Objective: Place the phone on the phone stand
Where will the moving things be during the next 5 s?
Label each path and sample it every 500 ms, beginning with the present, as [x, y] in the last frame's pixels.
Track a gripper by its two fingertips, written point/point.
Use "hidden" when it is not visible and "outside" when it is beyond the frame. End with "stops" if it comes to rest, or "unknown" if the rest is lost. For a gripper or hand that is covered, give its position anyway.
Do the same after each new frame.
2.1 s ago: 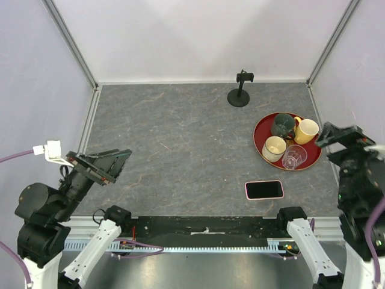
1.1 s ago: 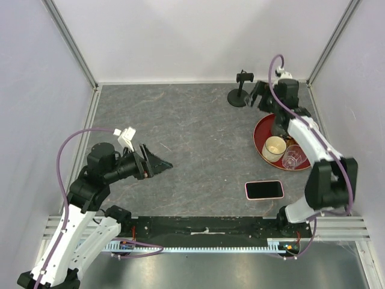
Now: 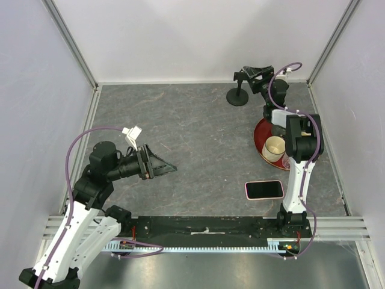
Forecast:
black phone stand: [239, 89] [236, 93] [226, 124] [207, 142] stops
robot's left gripper: [170, 169]/[176, 167] [169, 171]/[174, 170] [169, 175]/[174, 174] [169, 182]/[172, 181] [167, 184]/[169, 184] [167, 182]/[170, 181] stops
robot's right gripper: [245, 68]/[248, 78] [240, 77]/[241, 82] [224, 113]/[226, 117] [205, 132]/[207, 136] [228, 127]/[243, 138] [255, 158]/[268, 177] [269, 171]/[277, 192] [264, 173]/[269, 193] [264, 178]/[267, 198] [263, 176]/[269, 196] [264, 182]/[269, 201]

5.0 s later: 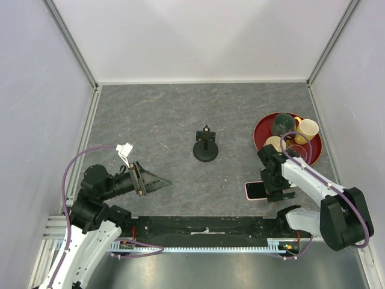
phone in pink case: [264, 190] [264, 190] [258, 185] [246, 159] [223, 154] [214, 163] [205, 174] [206, 175] [203, 168] [178, 153] [180, 154]
robot's left gripper: [168, 182]/[171, 181] [168, 181]/[171, 181] [168, 181]/[171, 181] [170, 178]/[173, 177] [173, 172]/[176, 171] [187, 172]/[194, 172] [185, 172]/[191, 174] [192, 176]/[197, 177] [194, 177]/[194, 177] [168, 164]/[168, 164] [173, 166]/[173, 166]
robot's right gripper: [264, 182]/[270, 201] [264, 186]/[267, 198] [257, 180]/[263, 194] [240, 157]/[255, 161] [228, 159]/[230, 141] [209, 182]/[201, 164] [209, 185]/[200, 168] [213, 187]/[203, 170] [210, 187]/[202, 163] [201, 169]/[220, 159] [168, 160]/[181, 164]

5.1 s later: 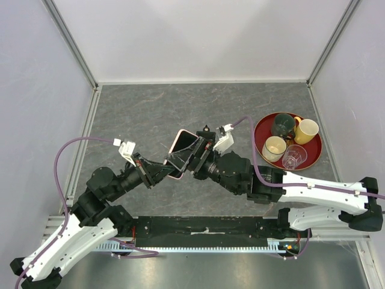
phone in pink case: [181, 154] [178, 152] [179, 153] [178, 154] [180, 163] [185, 178] [185, 186] [184, 183] [170, 166] [166, 163] [181, 160]
robot's left gripper: [173, 166]/[173, 166] [170, 165]/[170, 165] [171, 167]/[171, 167] [172, 167]/[172, 167] [162, 158]/[164, 169] [174, 163]/[179, 176] [179, 168]/[183, 176] [187, 176]/[188, 177] [161, 155]/[161, 156] [166, 155]/[166, 155] [174, 151]/[175, 151]
robot's right gripper: [167, 155]/[182, 161] [177, 151]/[196, 150] [184, 165]/[189, 156] [178, 168]/[178, 165] [180, 180]/[180, 180] [191, 191]/[191, 191] [193, 196]/[193, 196] [192, 195]/[192, 193] [207, 148]/[222, 143] [212, 136]/[221, 135] [216, 130]/[216, 130]

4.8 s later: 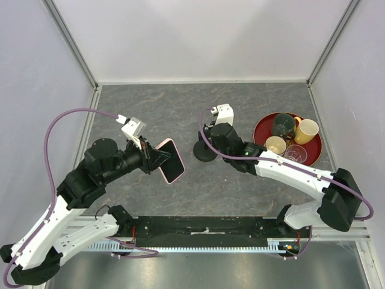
black phone stand: [206, 144] [203, 141] [198, 142] [197, 142] [196, 142] [198, 139] [194, 130] [189, 123] [187, 123] [182, 125] [182, 125]
phone in pink case: [170, 161] [194, 159] [207, 139] [206, 130] [205, 129] [205, 129] [199, 119] [193, 110] [191, 110] [182, 112] [181, 113]
robot's left gripper: [169, 153]/[170, 153] [194, 153]/[194, 154] [207, 132]/[207, 133] [206, 125]/[206, 126] [205, 123]/[205, 123] [203, 123]/[203, 124] [203, 111]/[203, 112] [192, 105]/[193, 105] [189, 105]/[190, 105] [168, 112]/[179, 120] [159, 115]/[173, 125]
robot's right gripper: [214, 132]/[219, 131] [213, 127]/[213, 127] [208, 125]/[208, 125] [206, 124]/[206, 124] [206, 124]/[206, 124] [212, 127]/[212, 127] [201, 139]/[201, 139] [216, 133]/[230, 133] [213, 147]/[229, 142] [198, 128]/[208, 117] [186, 116]/[191, 104]

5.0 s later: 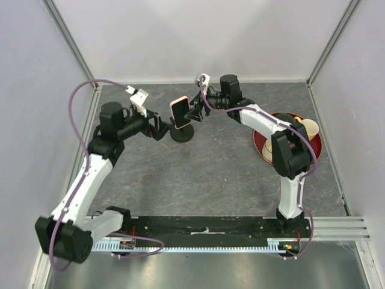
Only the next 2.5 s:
black phone stand: [182, 125] [181, 125] [179, 122] [179, 103] stops
phone in pink case: [181, 113] [178, 113] [174, 108] [174, 90] stops
robot's right gripper: [186, 116]/[190, 104] [187, 119]/[188, 115] [185, 114]/[186, 111] [184, 97]/[186, 93] [183, 101]/[189, 89] [209, 126]/[224, 120]

